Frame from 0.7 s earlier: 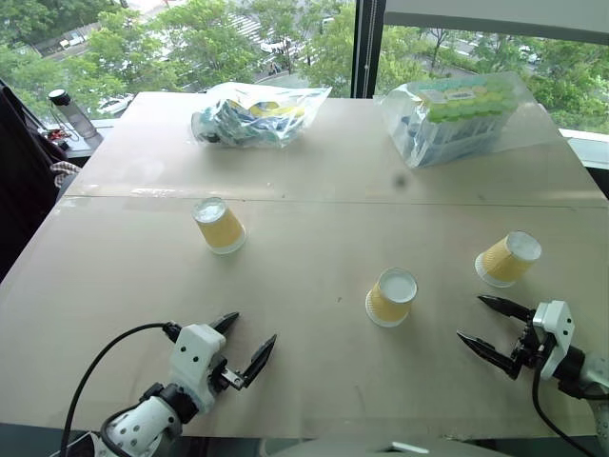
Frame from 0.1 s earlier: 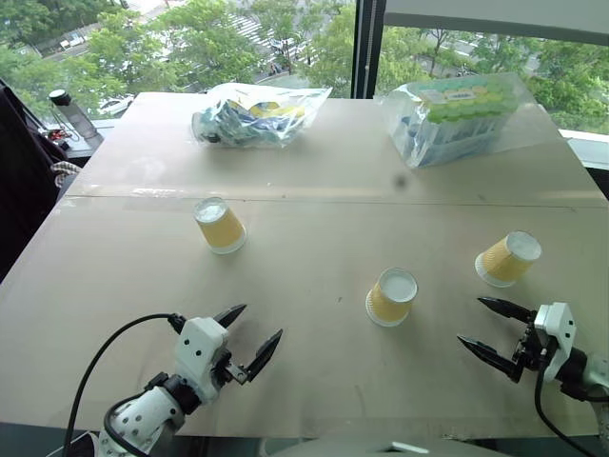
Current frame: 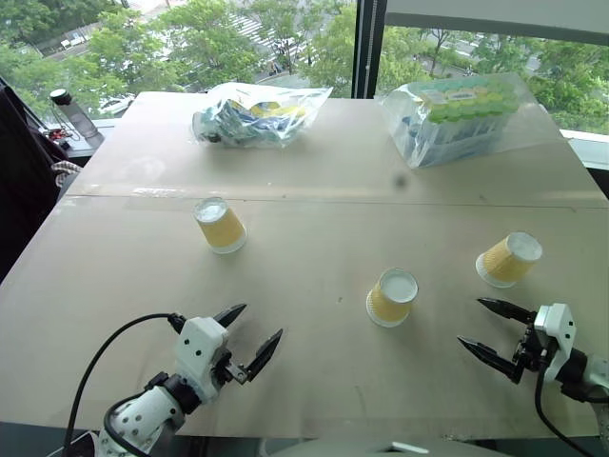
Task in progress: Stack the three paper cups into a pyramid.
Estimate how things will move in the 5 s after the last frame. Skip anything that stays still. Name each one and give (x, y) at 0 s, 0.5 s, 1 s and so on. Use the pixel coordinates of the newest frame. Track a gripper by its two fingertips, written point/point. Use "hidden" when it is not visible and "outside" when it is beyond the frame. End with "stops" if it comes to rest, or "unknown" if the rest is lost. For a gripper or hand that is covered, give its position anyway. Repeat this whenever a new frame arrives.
yellow paper cup: (391, 298) (391, 298) (391, 298) (368, 272) (336, 230) (328, 214) (332, 213) stops
yellow paper cup: (508, 259) (508, 259) (508, 259) (508, 259) (508, 259) (508, 259) (508, 259) (508, 259) (508, 259) (507, 258) (418, 225)
left gripper: (246, 304)/(283, 328) (262, 302)/(284, 348) (269, 302)/(279, 362) (262, 278)/(283, 320) (261, 258)/(297, 281) (292, 252)/(321, 281) (337, 245)/(353, 290) (362, 242)/(368, 295) (366, 234)/(374, 285) (354, 220)/(371, 263) (308, 235)/(340, 263)
right gripper: (457, 336)/(477, 299) (411, 322)/(426, 277) (380, 312)/(393, 267) (349, 276)/(363, 241) (314, 227)/(334, 200) (354, 214)/(385, 190) (442, 222)/(489, 201) (493, 237)/(546, 228) (504, 239)/(553, 241) (497, 242)/(537, 243) (405, 214)/(438, 205)

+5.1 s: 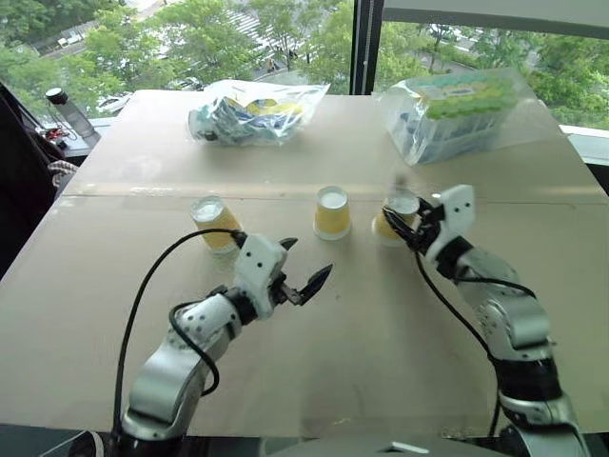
yellow paper cup: (396, 217) (369, 212) stops
yellow paper cup: (220, 226) (220, 226) (220, 226) (220, 226) (220, 226) (220, 221) (233, 171) (355, 161) (358, 167) (360, 173) (362, 176)
left gripper: (298, 239)/(333, 264) (292, 236)/(331, 256) (284, 237)/(324, 261) (183, 220)/(233, 221) (186, 214)/(234, 216) (192, 207)/(234, 208) (208, 160)/(244, 158) (344, 132)/(370, 154) (346, 135)/(372, 162) (347, 137)/(373, 170) (344, 137)/(369, 176)
right gripper: (383, 208)/(414, 196) (355, 205)/(383, 191) (361, 222)/(393, 202) (389, 283)/(409, 242) (392, 284)/(411, 240) (394, 285)/(413, 236) (402, 270)/(425, 226) (426, 264)/(458, 222) (433, 264)/(465, 223) (439, 265)/(472, 225) (444, 270)/(478, 231)

